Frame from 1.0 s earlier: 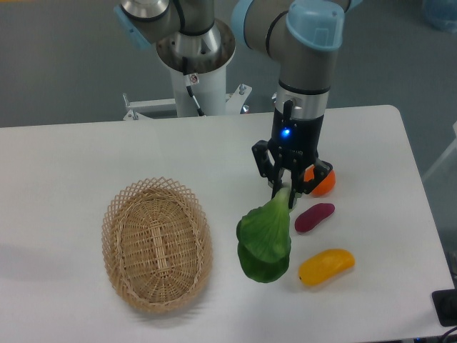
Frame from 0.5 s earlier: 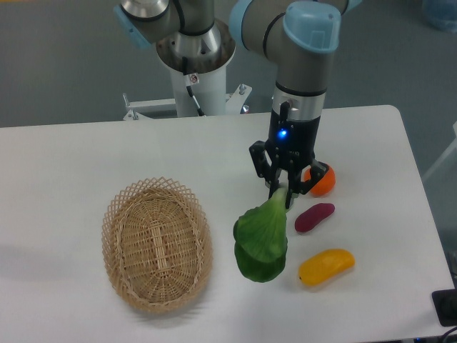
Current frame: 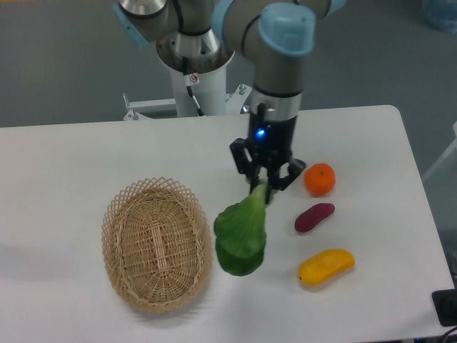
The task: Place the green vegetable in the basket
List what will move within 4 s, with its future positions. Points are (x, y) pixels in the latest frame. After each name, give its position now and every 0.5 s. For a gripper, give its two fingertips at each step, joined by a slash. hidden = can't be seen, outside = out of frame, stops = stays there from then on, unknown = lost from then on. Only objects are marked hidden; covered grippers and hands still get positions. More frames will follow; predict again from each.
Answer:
green bok choy: (242, 231) (191, 256) (163, 268) (158, 268) (158, 264) (157, 261) stops
gripper: (272, 197)/(261, 193) (214, 219)/(204, 215) (180, 240)/(171, 236) (179, 231)/(171, 227) (188, 236)/(158, 219) (202, 237)/(168, 222) (255, 216)/(219, 198) (284, 201)/(247, 180) (297, 189)/(261, 167)

